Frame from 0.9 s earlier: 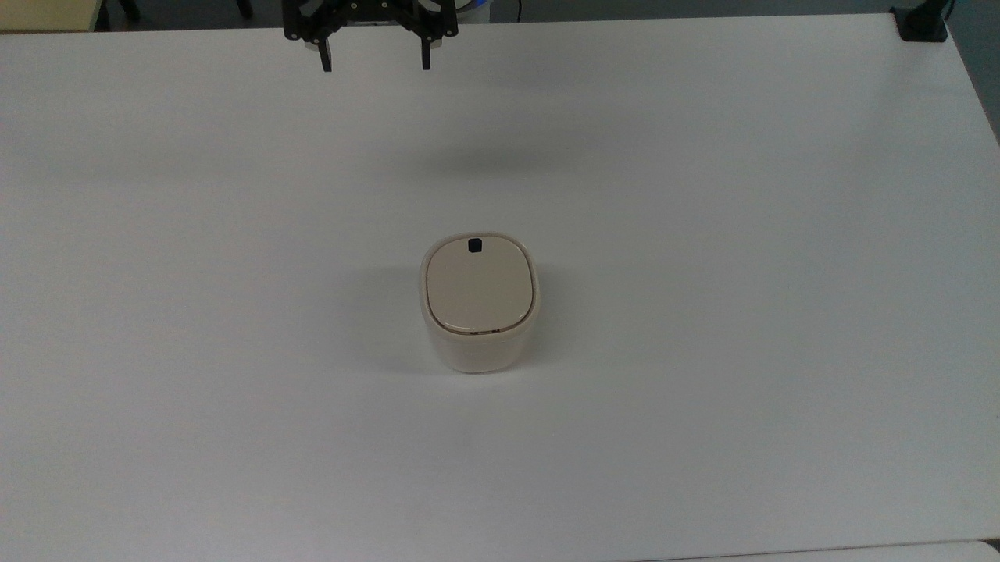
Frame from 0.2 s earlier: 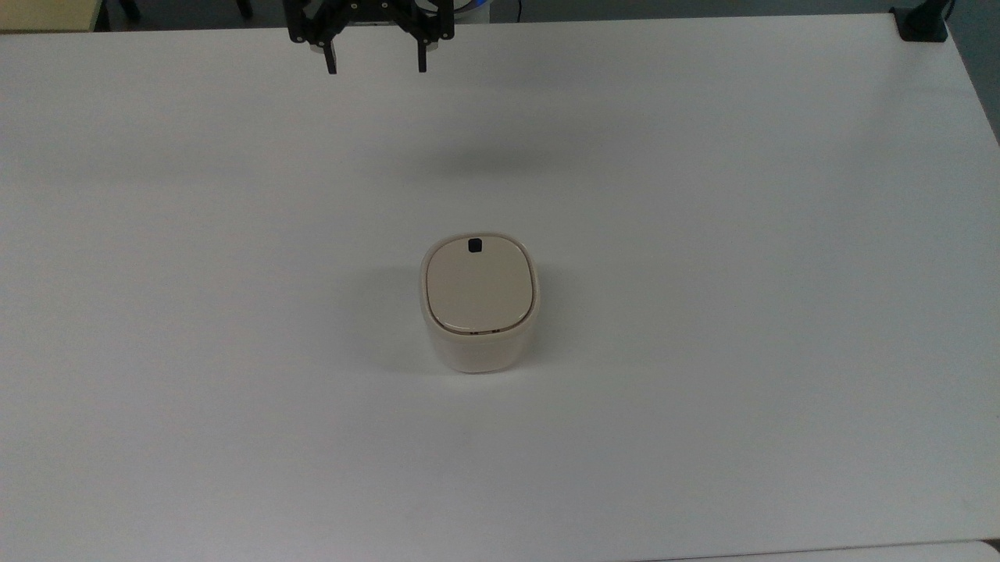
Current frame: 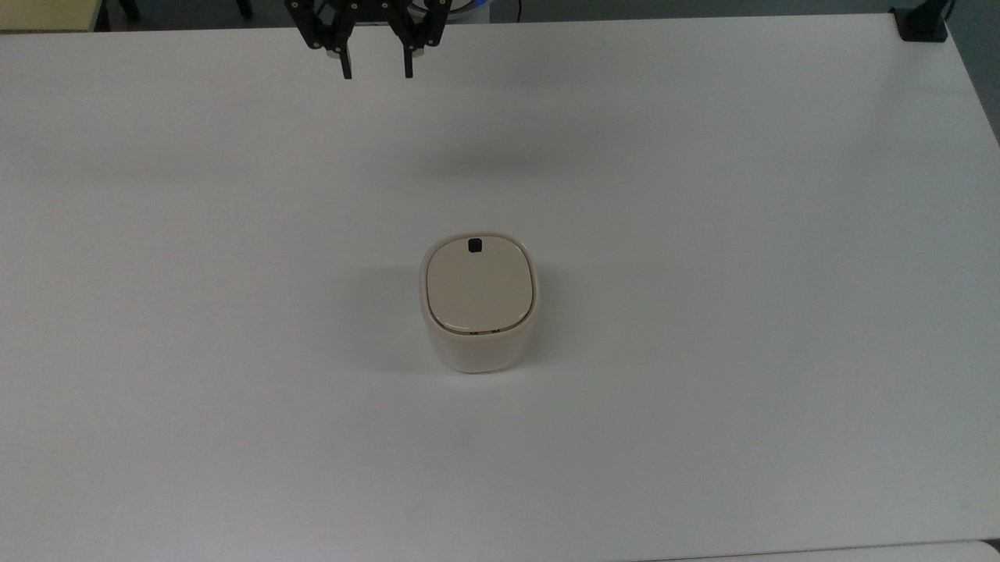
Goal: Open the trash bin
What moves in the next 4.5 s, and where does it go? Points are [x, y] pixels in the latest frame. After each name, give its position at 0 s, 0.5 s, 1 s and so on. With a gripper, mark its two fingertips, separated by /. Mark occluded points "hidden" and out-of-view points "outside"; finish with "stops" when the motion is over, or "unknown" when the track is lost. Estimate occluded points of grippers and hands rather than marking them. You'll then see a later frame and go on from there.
gripper: [353, 75]/[407, 75] [386, 97]/[387, 96] [445, 191]/[447, 191] [482, 247]/[484, 246] [484, 262]/[487, 262] [486, 264]/[487, 264] [443, 179]/[446, 179] [380, 90]/[392, 91] [344, 77]/[417, 79] unknown

